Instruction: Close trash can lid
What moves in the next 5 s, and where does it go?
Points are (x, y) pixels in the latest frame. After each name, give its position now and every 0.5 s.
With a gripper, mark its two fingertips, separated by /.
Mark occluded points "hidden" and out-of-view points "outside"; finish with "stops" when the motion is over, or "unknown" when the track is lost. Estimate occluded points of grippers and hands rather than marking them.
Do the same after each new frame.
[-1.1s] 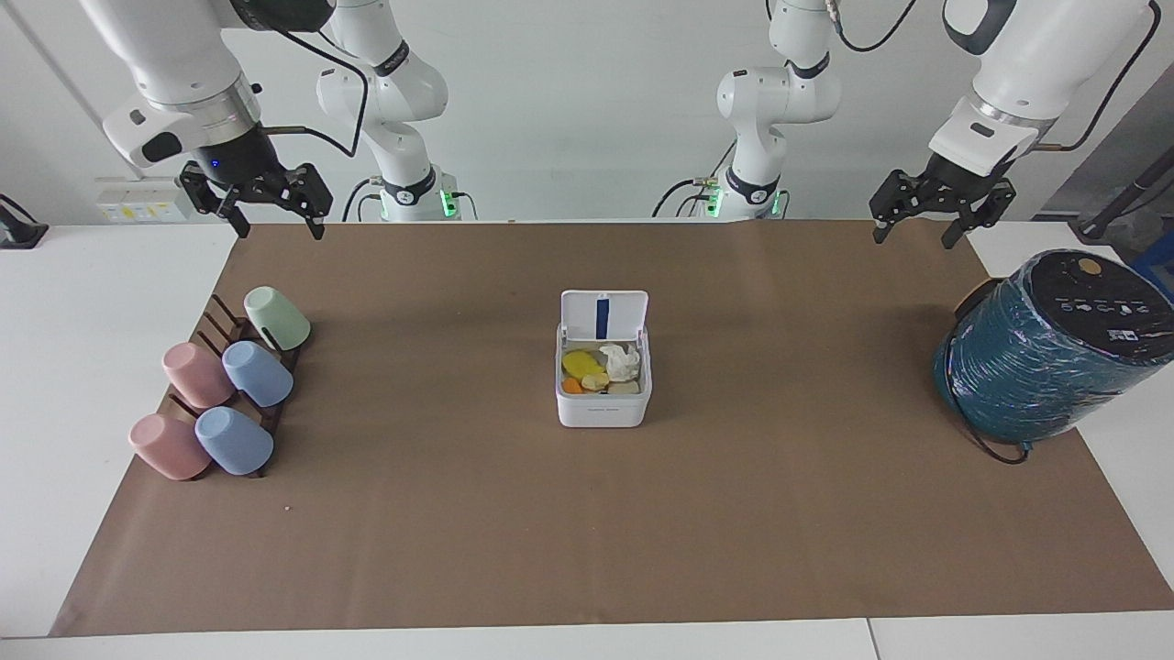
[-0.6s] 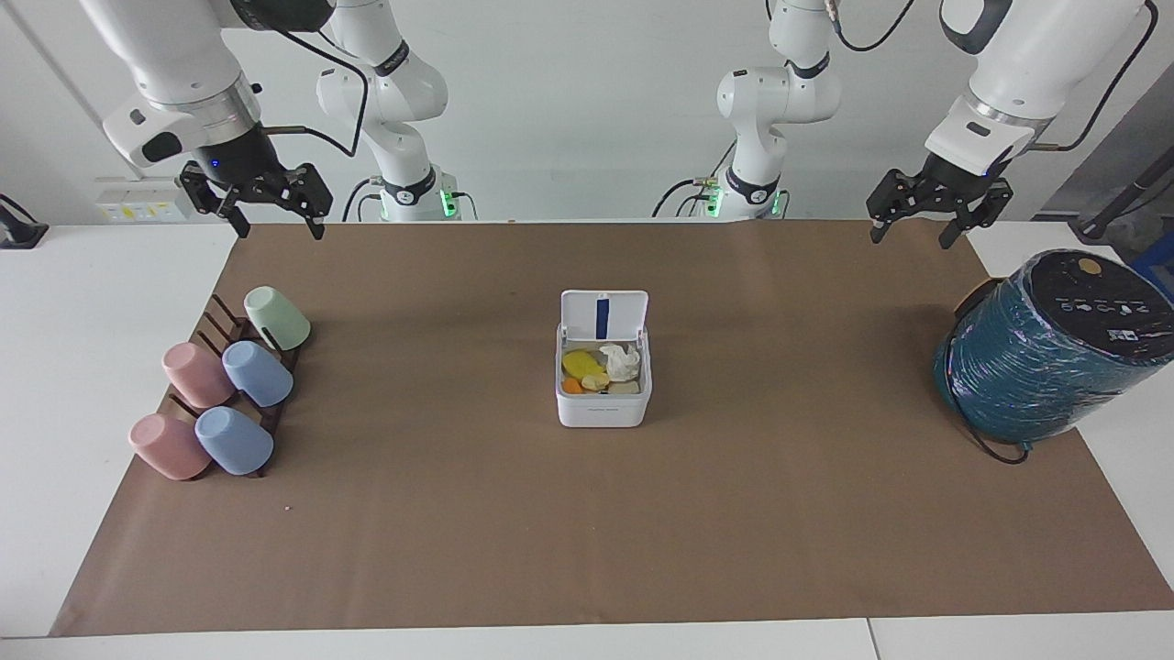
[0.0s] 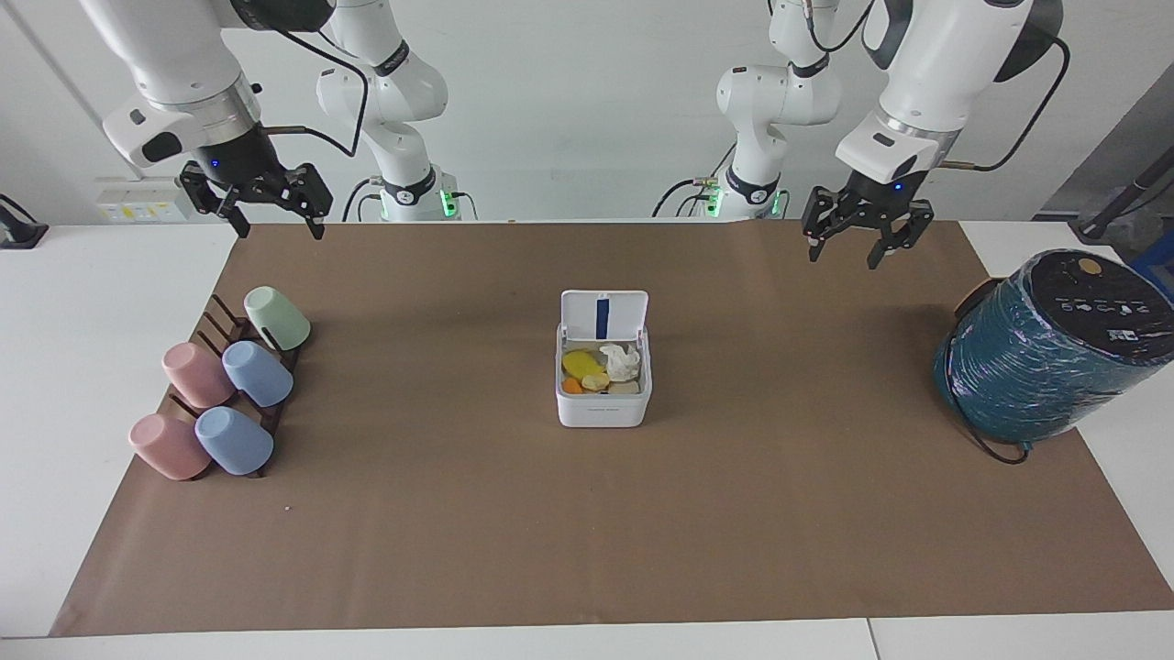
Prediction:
white trash can lid: (604, 315) (604, 315) (604, 315) (604, 315) (604, 329) (604, 346) (602, 358) stops
robot's left gripper: (815, 257)/(870, 264) (749, 268)/(751, 269) (674, 259)/(674, 259) (609, 278)/(609, 278) (600, 317)/(601, 317) (604, 353)/(605, 354) (595, 384)/(596, 384) (604, 375)/(604, 375) (671, 323)/(671, 323) (733, 307)/(775, 309) (815, 286)/(876, 288)

